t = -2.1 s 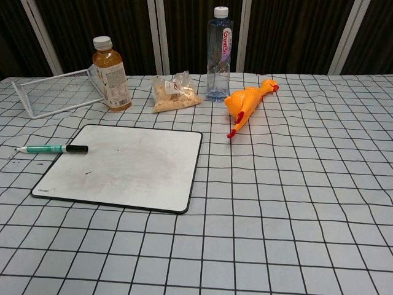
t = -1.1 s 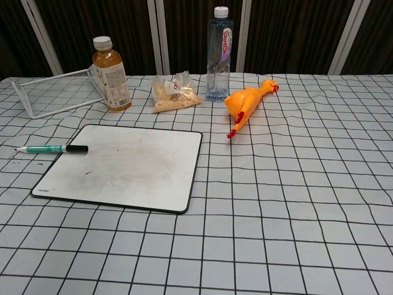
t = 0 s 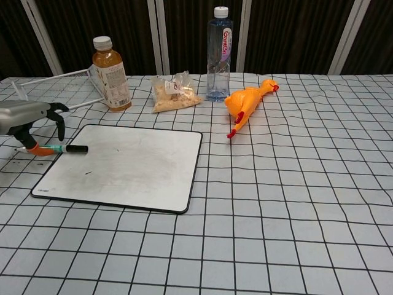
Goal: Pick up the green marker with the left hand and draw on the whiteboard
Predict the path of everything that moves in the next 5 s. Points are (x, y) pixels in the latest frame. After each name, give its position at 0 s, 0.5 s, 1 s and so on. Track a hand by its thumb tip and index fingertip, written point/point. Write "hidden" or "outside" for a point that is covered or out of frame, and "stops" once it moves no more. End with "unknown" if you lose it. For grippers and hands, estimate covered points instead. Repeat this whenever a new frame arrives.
green marker with black cap: (52, 149) (52, 149) (87, 105) (125, 95) (148, 113) (146, 111) (143, 111) (142, 110) (148, 114) (152, 119) (151, 122)
left robot hand: (54, 151)/(61, 140) (59, 154)/(62, 145) (91, 111)/(95, 99) (130, 100)/(135, 84) (152, 117)/(158, 102) (150, 116)/(156, 101) (148, 114)/(153, 100) (147, 114)/(152, 100) (152, 119)/(157, 105) (157, 124)/(161, 110) (156, 126)/(160, 113)

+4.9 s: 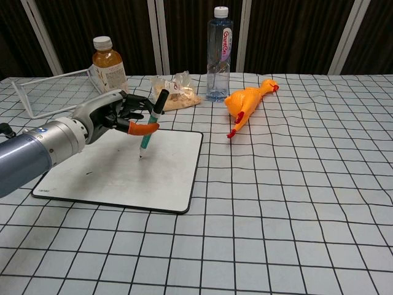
green marker with black cap: (154, 122) (141, 122) (127, 92) (147, 101) (158, 111) (161, 113) (164, 114) (161, 117) (147, 121) (106, 128) (100, 130)
left robot hand: (158, 126)/(163, 113) (145, 126)/(149, 114) (131, 96)/(135, 83) (152, 104)/(154, 92) (163, 114)/(164, 103) (166, 116)/(167, 106) (169, 117)/(169, 107) (167, 119)/(167, 109) (153, 124)/(154, 114) (112, 132)/(117, 120) (106, 133)/(111, 122)

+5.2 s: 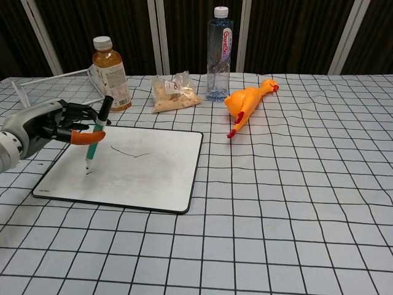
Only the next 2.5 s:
green marker with black cap: (98, 131) (113, 133) (136, 129) (177, 107) (176, 46) (99, 95)
left robot hand: (104, 134)/(109, 122) (118, 136)/(119, 126) (142, 132)/(141, 123) (182, 110)/(181, 101) (181, 52)/(180, 41) (103, 102)/(108, 89)

